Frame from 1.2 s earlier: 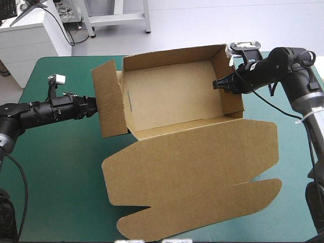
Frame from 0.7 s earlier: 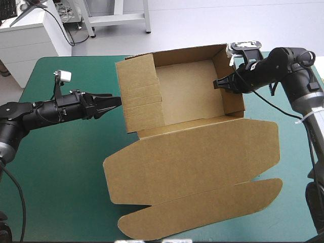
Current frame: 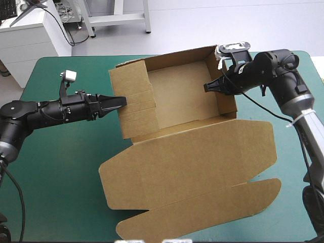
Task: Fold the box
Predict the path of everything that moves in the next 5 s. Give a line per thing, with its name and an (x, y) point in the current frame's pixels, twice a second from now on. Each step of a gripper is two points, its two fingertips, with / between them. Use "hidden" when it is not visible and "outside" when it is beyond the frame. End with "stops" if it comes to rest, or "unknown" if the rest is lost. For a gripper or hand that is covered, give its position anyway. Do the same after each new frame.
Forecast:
brown cardboard box: (184, 145) (188, 149) (186, 150) (187, 150) (186, 150) (180, 157) (177, 162) stops
left gripper: (126, 99)/(126, 103) (139, 113)/(139, 116) (140, 109)/(140, 112) (137, 110)/(135, 112) (134, 110)/(131, 112) (134, 109)/(130, 110) (138, 114)/(132, 114) (144, 117)/(129, 116) (147, 112)/(125, 111) (123, 86)/(102, 91) (79, 156)/(75, 163)
right gripper: (217, 91)/(222, 91) (211, 93)/(216, 92) (210, 94)/(215, 93) (213, 95)/(218, 95) (215, 98)/(220, 98) (214, 106)/(219, 106) (212, 115)/(220, 114) (203, 121)/(225, 119) (197, 113)/(225, 109) (210, 103)/(236, 99) (204, 109)/(231, 106)

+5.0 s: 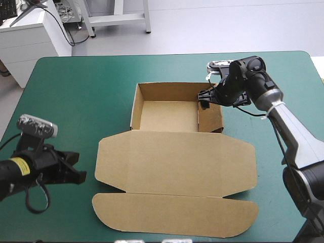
brown cardboard box: (176, 162) (176, 162) (180, 160) (219, 133) (267, 123) (285, 130) (281, 137) stops
left gripper: (79, 154)/(74, 161) (80, 181)/(76, 187) (80, 191)/(77, 196) (80, 190)/(77, 196) (80, 190)/(77, 196) (80, 190)/(77, 196) (80, 190)/(77, 196) (80, 190)/(78, 195) (79, 188)/(77, 193) (73, 185)/(75, 189) (71, 185)/(74, 189)
right gripper: (204, 109)/(231, 105) (205, 116)/(228, 114) (211, 114)/(222, 113) (257, 92)/(262, 92) (303, 85)/(308, 86) outside outside (314, 77)/(323, 84) (272, 99)/(291, 103) (266, 142)/(273, 141) (271, 169)/(276, 167)

